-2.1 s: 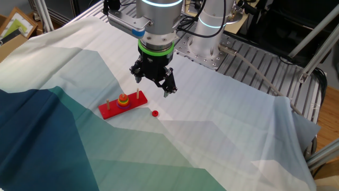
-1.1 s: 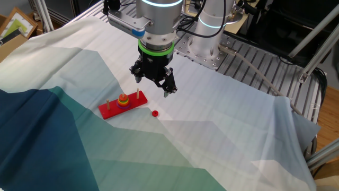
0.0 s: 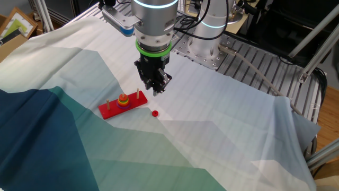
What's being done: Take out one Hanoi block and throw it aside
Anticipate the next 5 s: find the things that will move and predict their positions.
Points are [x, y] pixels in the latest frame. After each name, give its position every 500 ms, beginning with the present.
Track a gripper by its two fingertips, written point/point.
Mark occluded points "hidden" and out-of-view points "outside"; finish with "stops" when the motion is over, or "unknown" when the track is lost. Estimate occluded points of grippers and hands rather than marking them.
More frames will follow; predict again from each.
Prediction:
gripper: [157, 99]/[148, 91] [153, 96]/[152, 95] [153, 95]/[153, 95] [150, 92]/[150, 92] [144, 92]/[144, 92] [140, 92]/[140, 92] [135, 92]/[135, 92] stops

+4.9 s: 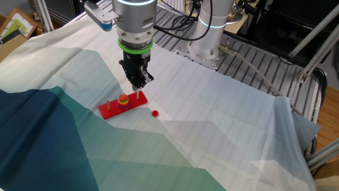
gripper: [136, 94]/[136, 94] [136, 94]/[136, 94] [130, 93]/[130, 93] [121, 91]/[121, 91] [119, 93]/[119, 93] [119, 96]/[119, 96] [119, 96]/[119, 96] [120, 97]/[118, 96] [121, 99]/[117, 95] [123, 101]/[115, 95] [122, 103]/[115, 97]

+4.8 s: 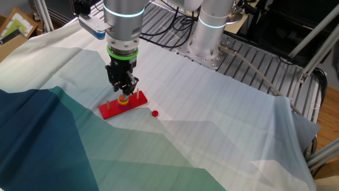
orange Hanoi ring: [123, 98] [123, 98] [123, 98] [123, 98] [123, 98] [123, 98] [123, 98] [123, 98] [123, 98] [121, 94] [125, 90]
gripper: [122, 103]/[114, 96] [122, 104]/[115, 98] [122, 105]/[115, 99] [122, 105]/[115, 99] [122, 105]/[115, 100] [122, 106]/[115, 101] [122, 106]/[115, 100] [122, 106]/[115, 100] [121, 105]/[116, 101] [120, 100]/[115, 97] [124, 95]/[118, 91]

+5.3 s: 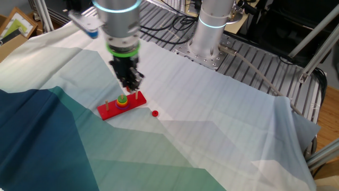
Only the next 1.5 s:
orange Hanoi ring: [129, 89] [144, 92] [160, 96] [163, 108]
gripper: [128, 95]/[123, 91] [151, 98]/[147, 93] [167, 98]/[163, 93] [168, 100]/[163, 92]

